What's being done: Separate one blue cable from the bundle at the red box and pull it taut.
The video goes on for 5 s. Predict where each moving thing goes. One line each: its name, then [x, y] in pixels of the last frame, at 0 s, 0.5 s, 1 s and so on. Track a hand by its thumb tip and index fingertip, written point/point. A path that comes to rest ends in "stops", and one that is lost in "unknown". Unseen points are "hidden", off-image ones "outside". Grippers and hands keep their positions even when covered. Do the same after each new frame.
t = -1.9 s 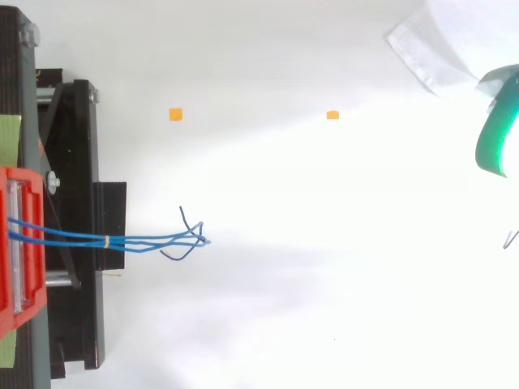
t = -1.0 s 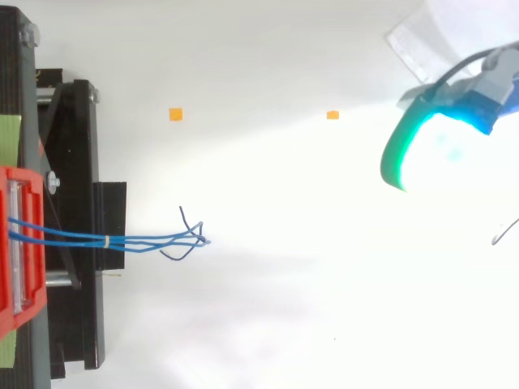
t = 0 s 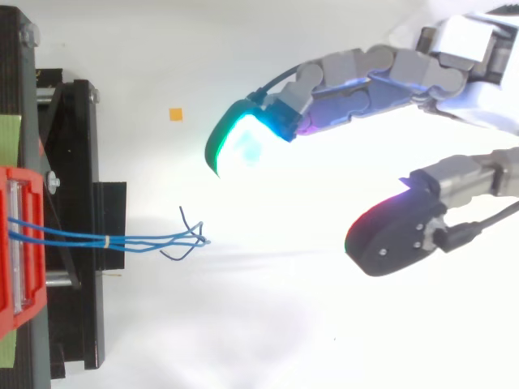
robot hand: [347, 249]/[227, 174] [297, 237]/[198, 168] [253, 241]/[168, 180] [212, 258]/[137, 203] [171, 274]/[106, 227] [160, 275]/[103, 237] [149, 275]/[99, 247] [137, 283]/[91, 266] [137, 285]/[104, 273] [140, 275]/[113, 267] [135, 280]/[105, 268]

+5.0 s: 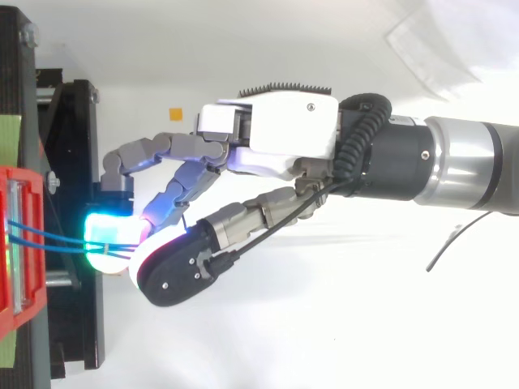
robot hand: [135, 280]/[105, 268] [140, 297]/[111, 281] [133, 293]/[108, 283] [133, 294]/[108, 287] [136, 294]/[112, 287] [136, 290]/[115, 285] [130, 280]/[110, 281] [126, 287]/[105, 280] [130, 290]/[107, 281] [137, 298]/[113, 282] [138, 296]/[119, 282]

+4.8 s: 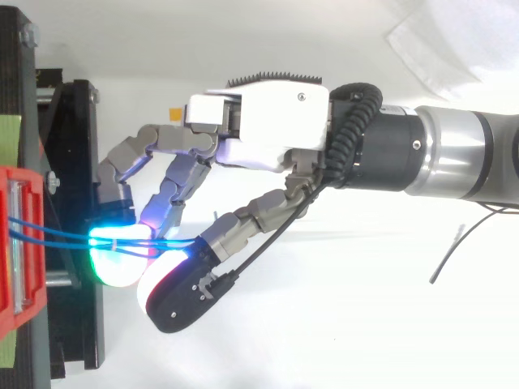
robot hand: [143, 304]/[118, 282] [131, 284]/[122, 282] [127, 276]/[123, 282] [125, 271]/[124, 283] [127, 281]/[126, 281] [141, 302]/[128, 281] [132, 283]/[124, 282] [123, 273]/[122, 281] [132, 293]/[123, 282] [133, 293]/[123, 283] [127, 278]/[123, 284]

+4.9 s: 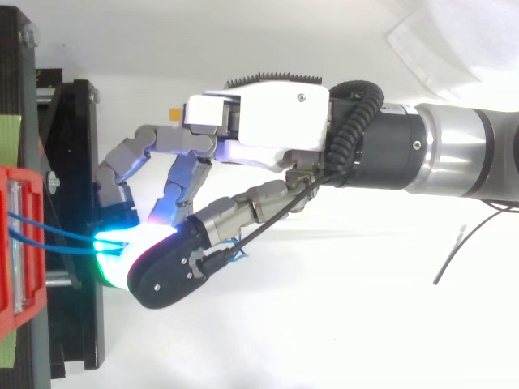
bundle of blue cables: [131, 247] [131, 247] [131, 248] [132, 249] [133, 254] [135, 256] [138, 258] [139, 261] [139, 264] stops
robot hand: [127, 279]/[123, 284] [128, 276]/[124, 284] [128, 274]/[126, 284] [129, 277]/[127, 284] [135, 305]/[130, 286] [139, 310]/[131, 290] [127, 294]/[130, 291] [139, 321]/[132, 292] [150, 333]/[133, 295] [146, 332]/[132, 297] [141, 332]/[131, 299]

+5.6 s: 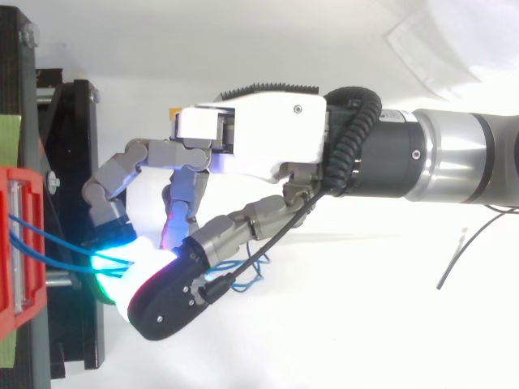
robot hand: [125, 310]/[128, 299] [125, 321]/[132, 299] [128, 316]/[131, 298] [126, 316]/[133, 298] [137, 327]/[135, 298] [149, 338]/[137, 298] [152, 341]/[139, 297] [149, 338]/[141, 296] [146, 335]/[143, 295] [145, 330]/[138, 297] [138, 322]/[137, 297]

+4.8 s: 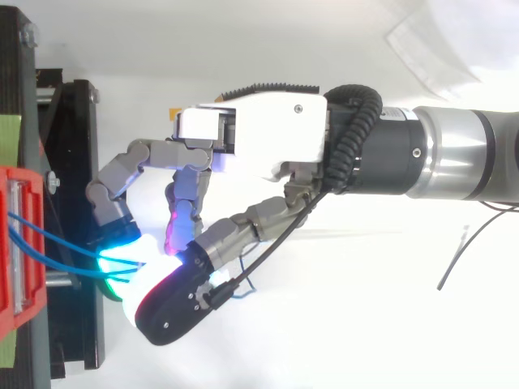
robot hand: [131, 314]/[138, 296] [150, 336]/[136, 298] [142, 328]/[135, 299] [134, 320]/[135, 301] [117, 284]/[132, 298] [129, 310]/[131, 298] [124, 304]/[131, 300] [127, 307]/[131, 302] [142, 324]/[129, 303] [124, 306]/[134, 301] [118, 271]/[137, 300]

